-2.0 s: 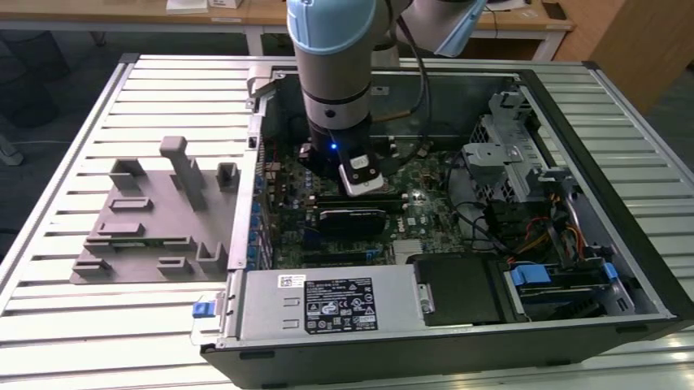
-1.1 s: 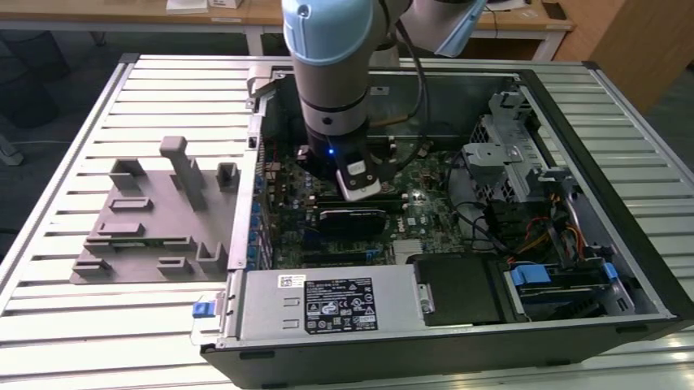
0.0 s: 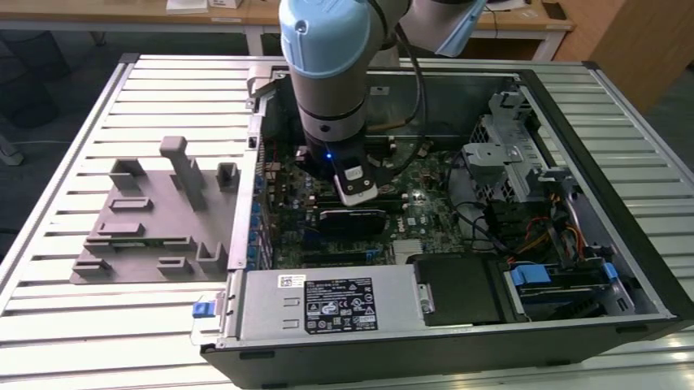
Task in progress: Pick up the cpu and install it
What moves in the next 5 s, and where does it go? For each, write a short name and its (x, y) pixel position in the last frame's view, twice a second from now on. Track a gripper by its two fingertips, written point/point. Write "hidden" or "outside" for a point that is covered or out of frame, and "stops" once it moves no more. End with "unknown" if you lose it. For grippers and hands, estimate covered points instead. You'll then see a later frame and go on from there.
gripper: (341, 194)/(340, 193) (340, 191)/(340, 191) (340, 189)/(340, 189) (341, 180)/(341, 180) (342, 175)/(342, 175) (347, 175)/(346, 175) (353, 175)/(353, 175) (355, 178)/(354, 178) (355, 181)/(355, 181) (355, 184)/(354, 184) (352, 187)/(352, 187)

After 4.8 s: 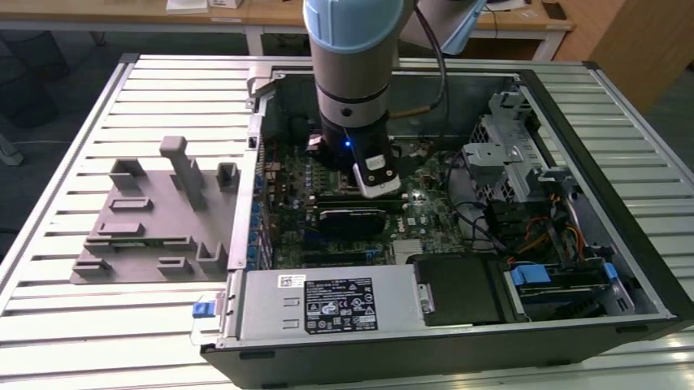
gripper: (353, 186)/(353, 186) (349, 188)/(348, 188) (346, 191)/(345, 191) (343, 193)/(343, 193) (341, 192)/(341, 192) stops

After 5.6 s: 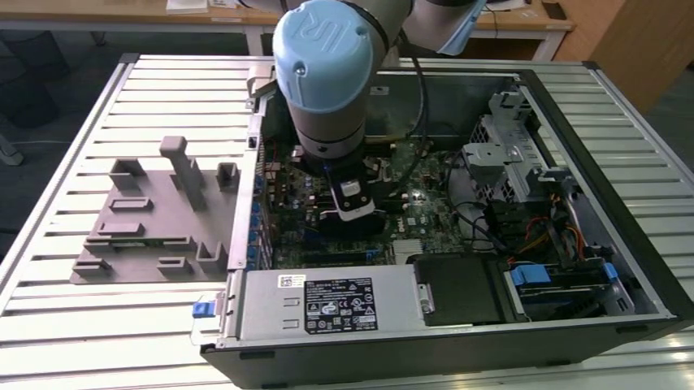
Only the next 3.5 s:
gripper: (337, 187)/(337, 187) (338, 184)/(337, 184) (339, 188)/(339, 188) (344, 188)/(344, 188) (351, 184)/(351, 184) (357, 181)/(356, 180) (360, 179)/(360, 179) (363, 179)/(363, 179)

